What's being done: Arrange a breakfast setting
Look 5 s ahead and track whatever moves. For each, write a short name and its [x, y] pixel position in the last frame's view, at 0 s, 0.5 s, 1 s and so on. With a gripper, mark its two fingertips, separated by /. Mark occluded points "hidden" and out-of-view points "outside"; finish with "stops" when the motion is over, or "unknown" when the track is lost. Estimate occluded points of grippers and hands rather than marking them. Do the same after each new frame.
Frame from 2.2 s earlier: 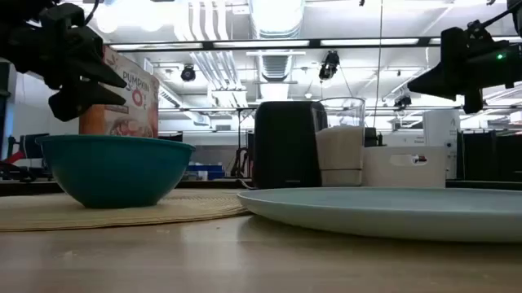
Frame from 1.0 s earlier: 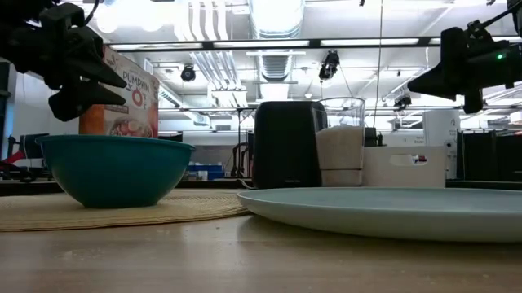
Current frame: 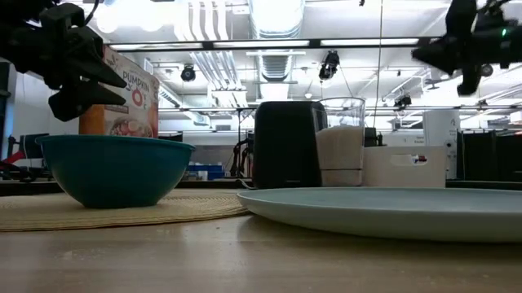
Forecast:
robot's left gripper: [125, 103]/[126, 90] [141, 69]/[142, 51] outside [81, 42]/[91, 31] [67, 79]/[79, 75] [89, 100]/[99, 97] [84, 112]/[90, 108] [76, 99]/[97, 86] [80, 95]/[108, 86] [97, 119]/[124, 109] [96, 129]/[121, 123]
robot's right gripper: [407, 55]/[408, 57] [379, 17]/[380, 18] [338, 11]/[339, 12] [328, 6]/[329, 6] [336, 10]/[338, 11] [338, 16]/[340, 16] [339, 15]/[341, 15] [333, 20]/[334, 20] stops

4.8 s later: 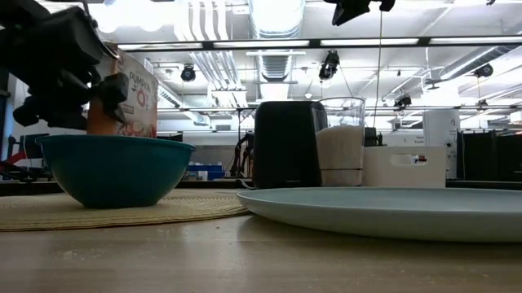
orange Pumpkin O's cereal box: [122, 122] [127, 120] [133, 103] [166, 42] hidden hidden hidden hidden [31, 9] [27, 16] [34, 19]
robot's left gripper: [95, 127]/[123, 120] [104, 132]/[117, 130] [120, 112]/[120, 112] [144, 33]/[144, 33] outside outside outside outside outside outside outside

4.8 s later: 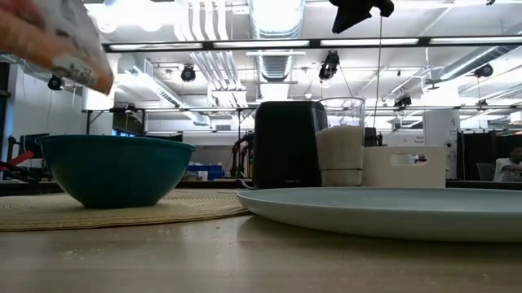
orange Pumpkin O's cereal box: [34, 22] [32, 15] [33, 10] [44, 14] [54, 17] [67, 18] [60, 22] [58, 19] [62, 11] [65, 6] [61, 14]

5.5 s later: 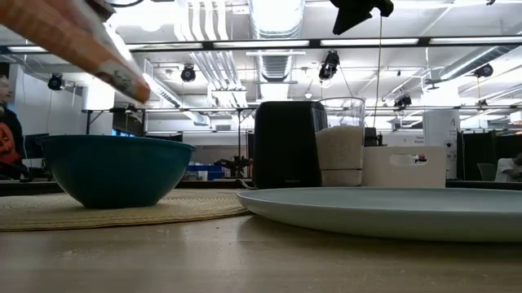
orange Pumpkin O's cereal box: [57, 23] [55, 20] [41, 24] [45, 20] [53, 17] [57, 17] [47, 27] [43, 32] [37, 36] [41, 35] [46, 32]

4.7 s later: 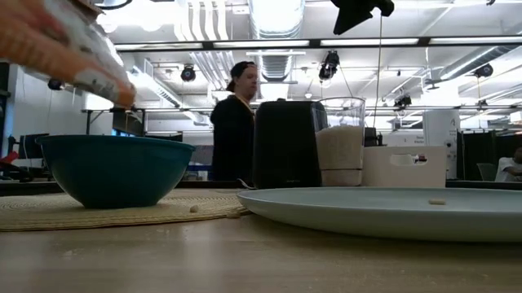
orange Pumpkin O's cereal box: [45, 34] [47, 31] [41, 45] [41, 49] [94, 28] [118, 34] [130, 75] [142, 103] [147, 114] [152, 124] [150, 124]
robot's left gripper: outside outside outside outside outside outside [129, 39]/[129, 39] [147, 99]/[147, 99] [139, 117]/[139, 117] [123, 127]/[135, 123] [103, 118]/[121, 114]

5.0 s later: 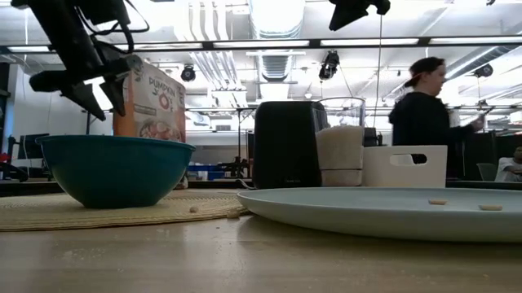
robot's left gripper: [103, 118]/[121, 114] [91, 107]/[108, 104] [73, 110]/[93, 104] [90, 73]/[107, 62] [119, 24]/[131, 14] [122, 43]/[135, 35] [121, 46]/[134, 37] [121, 45]/[133, 37] [121, 45]/[133, 37] [123, 43]/[135, 36] [132, 37]/[143, 28]
robot's right gripper: [332, 28]/[333, 28] [332, 28]/[333, 28] [332, 28]/[333, 28] [328, 28]/[329, 28] [291, 29]/[292, 31] [313, 86]/[315, 86] [297, 99]/[304, 100] [296, 103]/[303, 104] [300, 109]/[300, 109] [302, 73]/[302, 73] outside

